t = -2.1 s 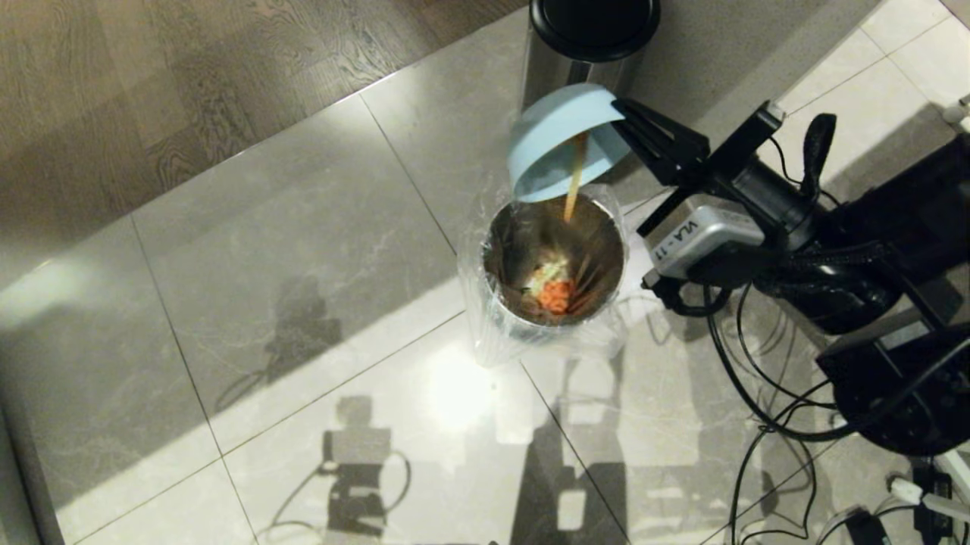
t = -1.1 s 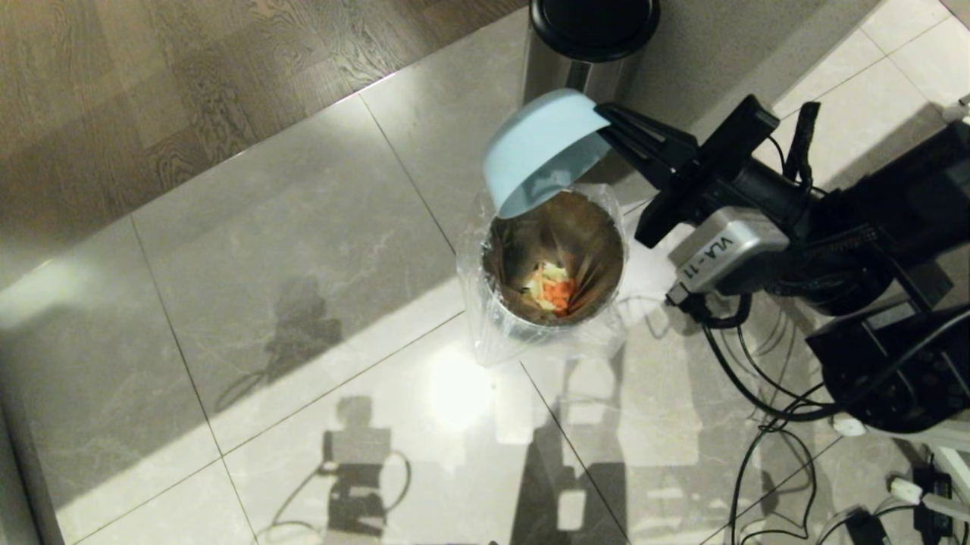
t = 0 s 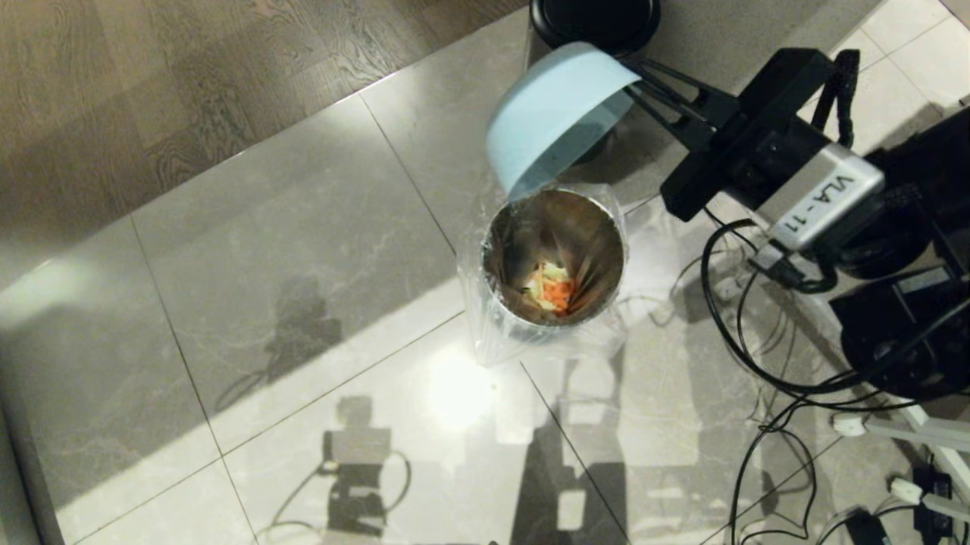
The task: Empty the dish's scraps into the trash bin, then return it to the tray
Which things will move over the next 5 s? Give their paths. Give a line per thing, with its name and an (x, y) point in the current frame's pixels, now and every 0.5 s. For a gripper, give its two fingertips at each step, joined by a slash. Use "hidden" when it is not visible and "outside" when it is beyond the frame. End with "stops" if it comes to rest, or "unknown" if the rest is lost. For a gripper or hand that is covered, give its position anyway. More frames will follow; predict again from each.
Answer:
light blue bowl: (561, 118) (582, 84) (563, 35) (553, 16) (555, 23) (557, 30) (565, 47) (593, 94) (624, 152) (682, 241) (753, 339)
robot's right gripper: (640, 32)/(644, 26) outside outside outside outside outside outside (665, 27)/(668, 24) (678, 131)/(680, 131) (739, 233)/(742, 234) (807, 330)/(809, 330)

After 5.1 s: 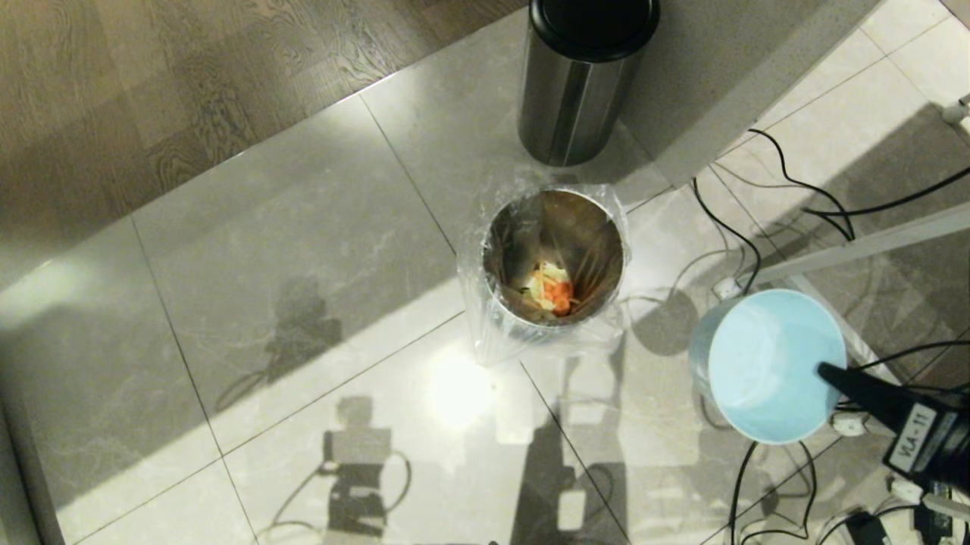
light blue bowl: (771, 365) (838, 468) (887, 523) (928, 543) (936, 543) (943, 543) stops
yellow french fry scrap: (546, 288) (546, 288) (546, 288) (546, 288) (546, 288) (546, 288) (546, 288) (546, 288) (544, 299) (542, 311) (540, 325)
robot's right gripper: (826, 362)/(828, 362) (899, 456)/(901, 456) (957, 543)/(961, 543) outside outside stops

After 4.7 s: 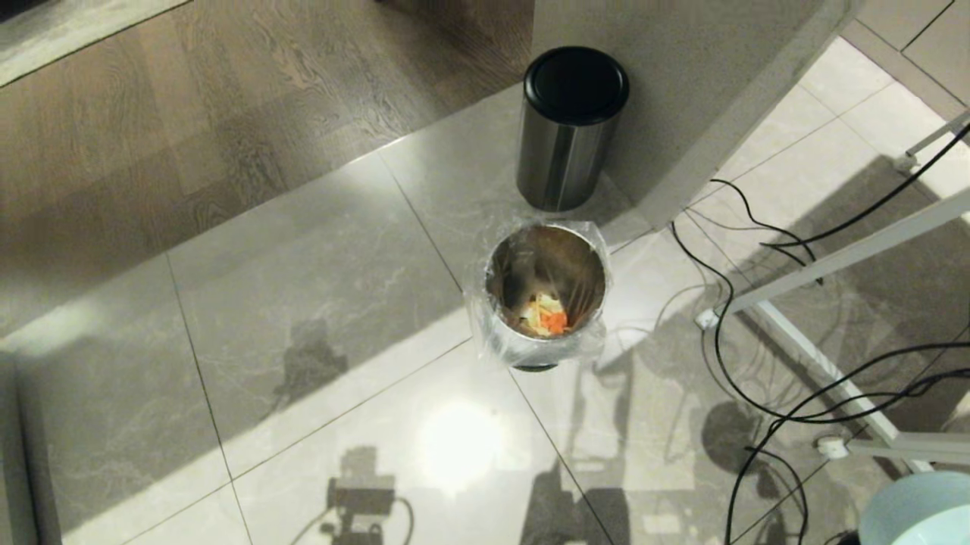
yellow french fry scrap: (541, 316) (539, 334) (538, 352) (537, 370) (535, 388) (534, 402) hidden hidden hidden hidden hidden

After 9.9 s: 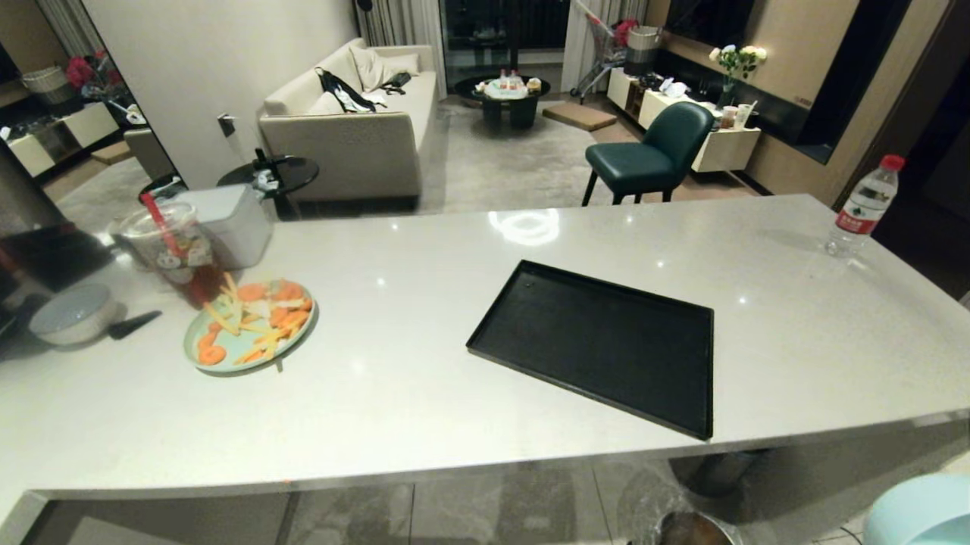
light blue bowl: (947, 543) (948, 543) (949, 543) (955, 543) (960, 516) (887, 419) (787, 296) (674, 278) (614, 316) (599, 335) (596, 344)
robot's right gripper: outside outside outside outside outside outside (837, 282)/(839, 283) (697, 294)/(699, 296) (634, 334)/(636, 336) (616, 351)/(618, 353) (607, 347)/(631, 370)

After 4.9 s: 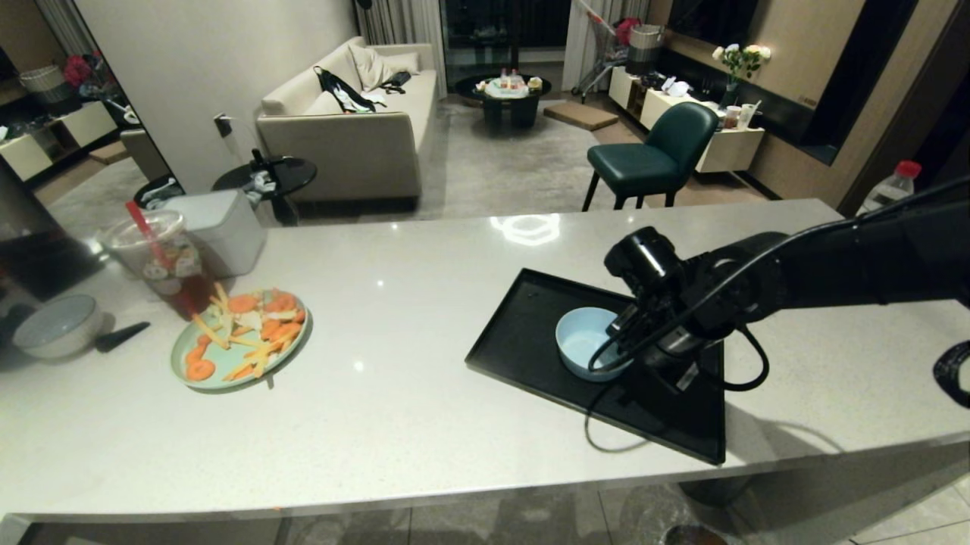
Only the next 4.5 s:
robot's right gripper: (608, 350)/(628, 368) (603, 320)/(651, 353) (624, 313)/(695, 330) (734, 327)/(738, 327) (817, 318)/(819, 318) outside outside outside outside outside

